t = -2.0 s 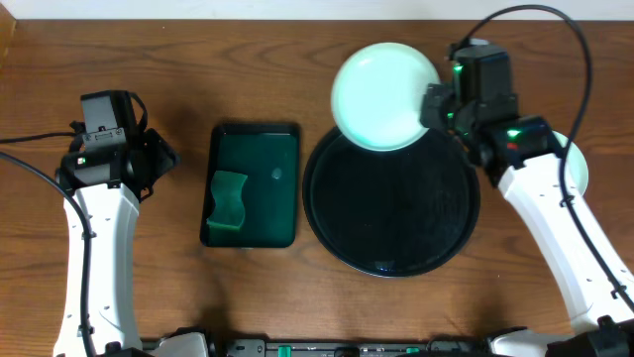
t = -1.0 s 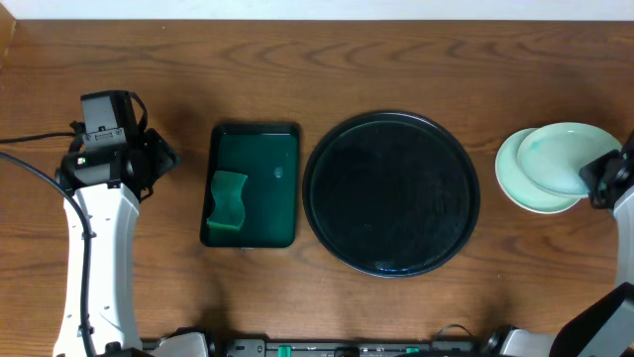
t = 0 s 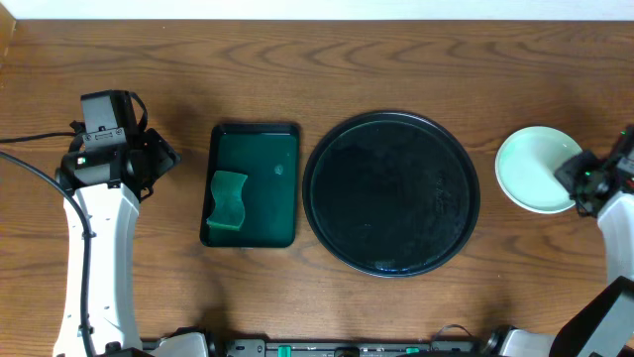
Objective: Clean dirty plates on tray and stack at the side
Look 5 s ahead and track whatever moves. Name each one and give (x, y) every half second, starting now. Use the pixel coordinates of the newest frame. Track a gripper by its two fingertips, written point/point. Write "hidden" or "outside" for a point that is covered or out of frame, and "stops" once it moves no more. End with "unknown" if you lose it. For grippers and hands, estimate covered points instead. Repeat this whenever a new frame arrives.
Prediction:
robot's right gripper: (564, 167)/(577, 182) (477, 142)/(492, 144) (456, 141)/(504, 140) (456, 141)/(504, 140) (456, 141)/(504, 141) (467, 129)/(519, 127) (488, 129)/(548, 128) (499, 145)/(564, 144) (481, 160)/(548, 146) (481, 198)/(553, 185) (451, 208)/(506, 196)

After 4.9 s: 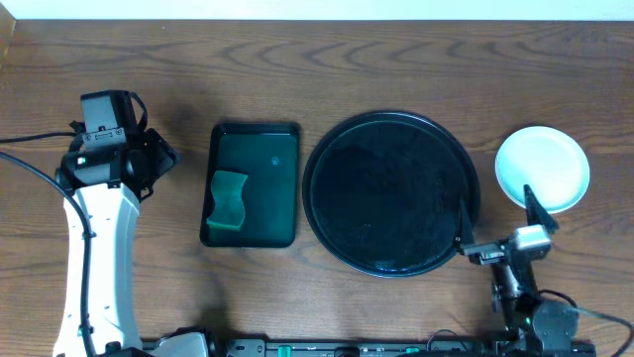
robot's left gripper: (123, 181)/(159, 154) (123, 181)/(158, 154) (123, 181)/(159, 154) (123, 181)/(158, 154) (123, 181)/(159, 154) (119, 179)/(154, 151) (78, 194)/(119, 159) (66, 219)/(108, 183) (62, 278)/(107, 246) (72, 327)/(118, 302) (98, 307)/(141, 282)
robot's right gripper: (459, 200)/(519, 188) (466, 203)/(519, 202) stops

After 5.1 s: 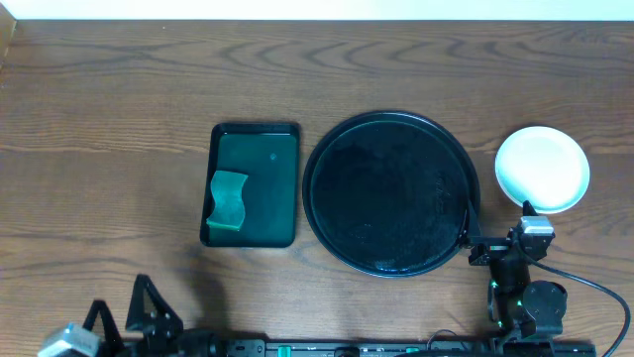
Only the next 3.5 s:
robot's left gripper: (100, 296)/(143, 272) (80, 216)/(113, 206) (129, 196)/(154, 186) (157, 204)/(180, 189) (163, 212)/(194, 197) stops

